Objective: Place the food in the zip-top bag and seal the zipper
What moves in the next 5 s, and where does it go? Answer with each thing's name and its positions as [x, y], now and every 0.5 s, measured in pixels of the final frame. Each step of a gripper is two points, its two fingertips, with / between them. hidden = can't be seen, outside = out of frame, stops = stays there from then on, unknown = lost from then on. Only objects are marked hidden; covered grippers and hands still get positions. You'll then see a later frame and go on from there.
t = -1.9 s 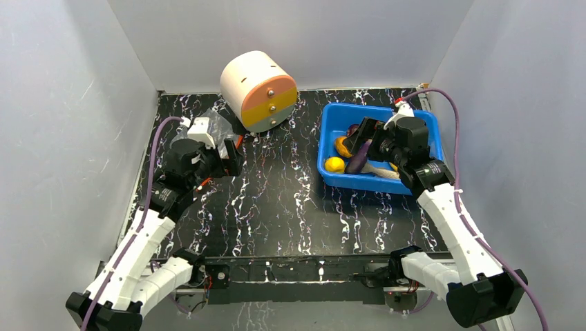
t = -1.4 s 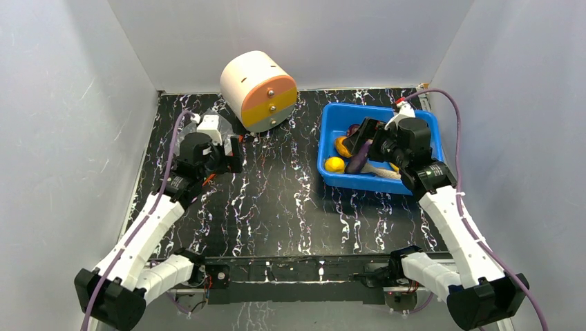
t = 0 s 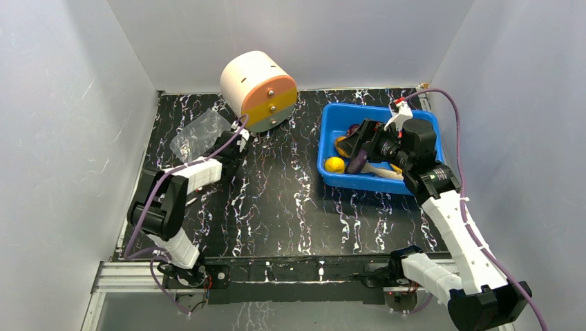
clear zip-top bag with orange zipper: [205, 145] [216, 145] [233, 148] [253, 159] [255, 165] [258, 168] [262, 167] [271, 162] [268, 158] [267, 155] [270, 161]
robot's left gripper: [215, 161]/[226, 166] [220, 162]/[220, 162] [227, 152]/[227, 152] [247, 158]/[247, 158] [258, 168]/[258, 168] [261, 173]/[261, 173] [262, 174]/[262, 174] [254, 175]/[254, 175] [253, 160]/[264, 162] [247, 146]/[263, 151] [244, 143]/[255, 148]
robot's right gripper: [339, 143]/[360, 145] [339, 143]/[360, 145] [335, 150]/[350, 156] [301, 162]/[312, 166] [270, 162]/[278, 164] [268, 162]/[276, 163] [266, 160]/[274, 161] [292, 145]/[292, 145] [285, 149]/[285, 149] [279, 143]/[279, 143] [282, 147]/[282, 147]

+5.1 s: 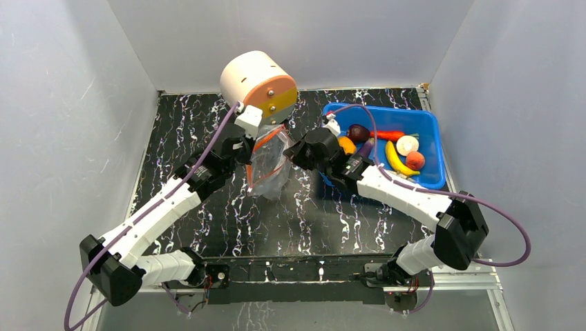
clear zip-top bag with orange zipper: [270, 162] [277, 162] [277, 162] [277, 161] [276, 162] [276, 163] [260, 162] [260, 163] [266, 177] [260, 177] [259, 180]
robot's left gripper: [247, 142]/[248, 142] [256, 146]/[272, 156] [262, 147]/[280, 159] [267, 151]/[282, 162] [269, 152]/[269, 152] [250, 148]/[250, 148] [236, 144]/[236, 144] [257, 166]/[257, 166] [260, 176]/[260, 176] [253, 178]/[253, 178] [253, 180]/[253, 180]
robot's right gripper: [285, 152]/[285, 152] [290, 154]/[290, 154] [290, 154]/[290, 154] [290, 153]/[290, 153] [293, 151]/[293, 151] [296, 162]/[296, 162] [278, 156]/[290, 156] [311, 130]/[326, 128] [344, 132]/[361, 131] [352, 127]/[376, 131] [352, 125]/[375, 132]

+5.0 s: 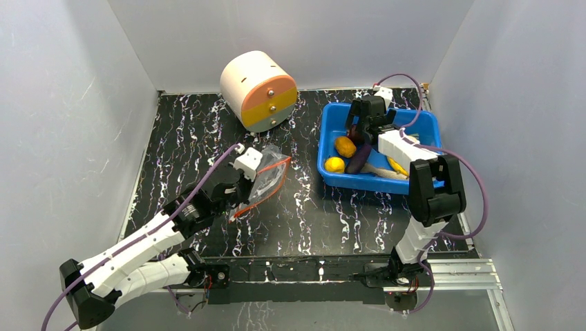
clear zip-top bag with orange zipper: [259, 180] [259, 180] [258, 180] [259, 180] [265, 180] [270, 179] [277, 178] [280, 176] [269, 171] [263, 170] [259, 170]
dark red round fruit: [359, 133] [359, 133] [360, 133] [360, 135] [354, 136] [347, 137] [327, 173] [314, 205] [329, 224] hidden hidden
robot's left gripper: [254, 179]/[254, 179] [253, 180]/[253, 180] [252, 179]/[252, 179] [251, 179]/[251, 179] [257, 177]/[257, 177] [267, 178]/[267, 178] [281, 177]/[281, 177] [290, 172]/[290, 172] [263, 163]/[263, 163] [252, 159]/[252, 159] [250, 165]/[250, 165]
robot's right gripper: [352, 122]/[376, 128] [352, 125]/[373, 132] [353, 126]/[369, 131] [365, 123]/[383, 127] [366, 125]/[383, 130] [338, 132]/[355, 135] [327, 155]/[337, 156] [326, 159]/[341, 161] [313, 191]/[335, 190] [321, 213]/[346, 212] [334, 207]/[361, 211]

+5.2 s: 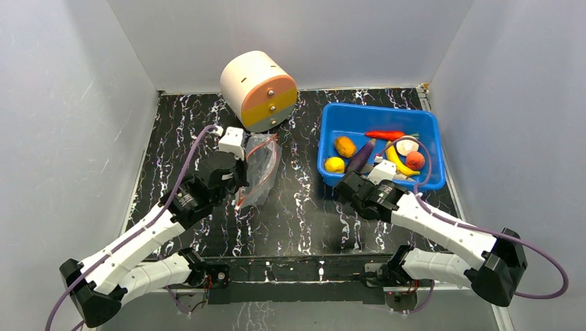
clear zip-top bag with orange zipper: [257, 170] [255, 171] [253, 171] [252, 172] [251, 171] [251, 173] [251, 175] [257, 177] [263, 178] stops
dark red round fruit: hidden hidden [368, 205] [362, 206] [355, 207] [354, 207] [351, 203] [335, 193] [311, 170] [291, 169] [283, 174]
robot's left gripper: [247, 163]/[247, 163] [243, 164]/[243, 164] [241, 164]/[241, 164] [241, 165]/[241, 165] [239, 165]/[239, 165] [238, 166]/[238, 166] [239, 169]/[239, 169] [248, 170]/[248, 170] [257, 171]/[257, 171] [264, 169]/[264, 169] [270, 166]/[270, 166]
robot's right gripper: [350, 198]/[376, 208] [363, 190]/[388, 204] [362, 192]/[387, 203] [356, 194]/[380, 204] [346, 197]/[370, 205] [342, 204]/[366, 211] [343, 204]/[363, 209] [327, 195]/[344, 199] [302, 166]/[314, 169] [277, 168]/[288, 172] [280, 173]/[296, 178]

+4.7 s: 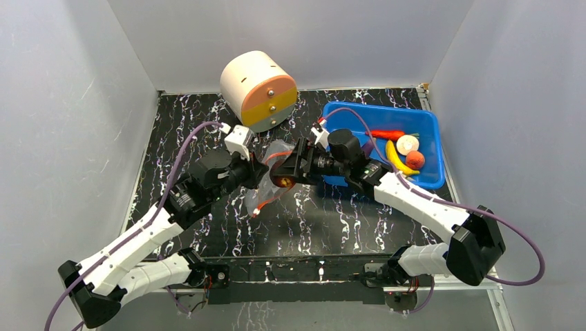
clear zip-top bag with orange zipper: [269, 176] [261, 174] [270, 176] [277, 178] [271, 180] [263, 182] [262, 184] stops
dark red round fruit: [283, 175] [284, 174] [276, 181] [275, 188] [263, 188] [248, 188] stops
robot's left gripper: [267, 166]/[267, 166] [270, 166]/[270, 166] [270, 167]/[270, 167] [267, 165]/[267, 165] [238, 154]/[238, 154] [250, 171]/[250, 171] [249, 174]/[249, 174] [254, 178]/[254, 178] stops
robot's right gripper: [275, 173]/[287, 178] [278, 167]/[296, 173] [278, 165]/[295, 171] [295, 174]/[297, 175] [290, 162]/[291, 162] [291, 142]/[302, 140] [338, 125]/[349, 125] [337, 140]/[354, 137] [337, 149]/[355, 146] [341, 149]/[354, 146] [344, 142]/[359, 141]

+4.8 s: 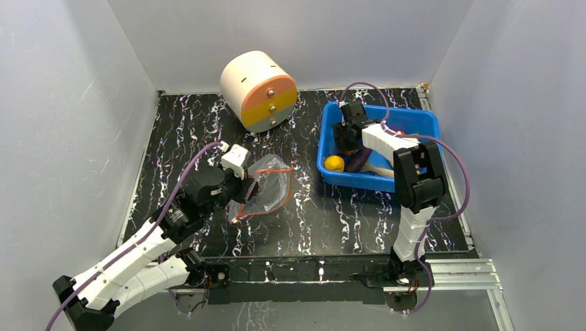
orange fruit: [346, 145] [348, 139] [339, 138] [300, 153] [274, 179] [278, 189] [271, 193] [261, 195] [258, 196] stops
robot's right gripper: [342, 149]/[355, 146] [344, 142]/[359, 141] [329, 137]/[345, 137] [294, 162]/[308, 159] [273, 191]/[285, 187] [275, 199]/[288, 195] [273, 193]/[289, 190] [268, 186]/[287, 181] [282, 153]/[300, 148] [337, 127]/[353, 130] [377, 133]/[386, 138]

